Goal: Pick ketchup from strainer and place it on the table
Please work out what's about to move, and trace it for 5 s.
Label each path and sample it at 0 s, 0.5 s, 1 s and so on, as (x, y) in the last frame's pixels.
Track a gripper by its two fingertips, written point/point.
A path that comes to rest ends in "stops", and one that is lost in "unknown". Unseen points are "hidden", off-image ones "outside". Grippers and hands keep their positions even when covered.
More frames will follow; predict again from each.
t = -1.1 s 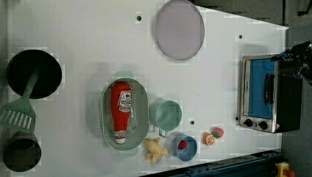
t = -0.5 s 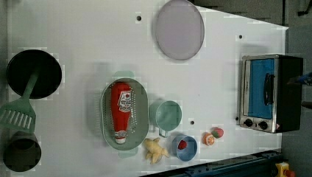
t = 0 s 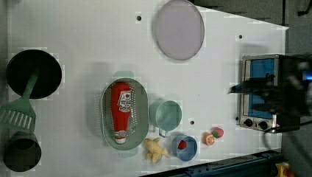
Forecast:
red plush ketchup bottle: (121, 110) (121, 110) (121, 110) (121, 110) (122, 111) (124, 111) (125, 112) (138, 108) (168, 93) (217, 70) (229, 71)
black two-finger gripper: (229, 90)/(250, 108) (180, 105)/(201, 116) (138, 117)/(160, 122) (120, 122)/(138, 123) (119, 118)/(135, 119) (118, 113)/(133, 114) (118, 108)/(131, 109) (130, 101)/(143, 102) (160, 84)/(173, 86) (212, 60)/(223, 62) (225, 63)/(235, 64)

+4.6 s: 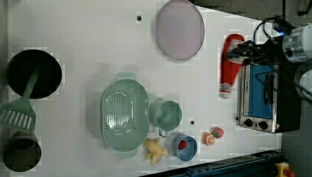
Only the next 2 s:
red plush ketchup bottle: (232, 64) (228, 74) (222, 85) (204, 89) (200, 90)
black two-finger gripper: (227, 54)/(238, 56) (224, 66)/(234, 68) (220, 78)/(229, 79) (201, 82)/(212, 83) (200, 80)/(214, 85)

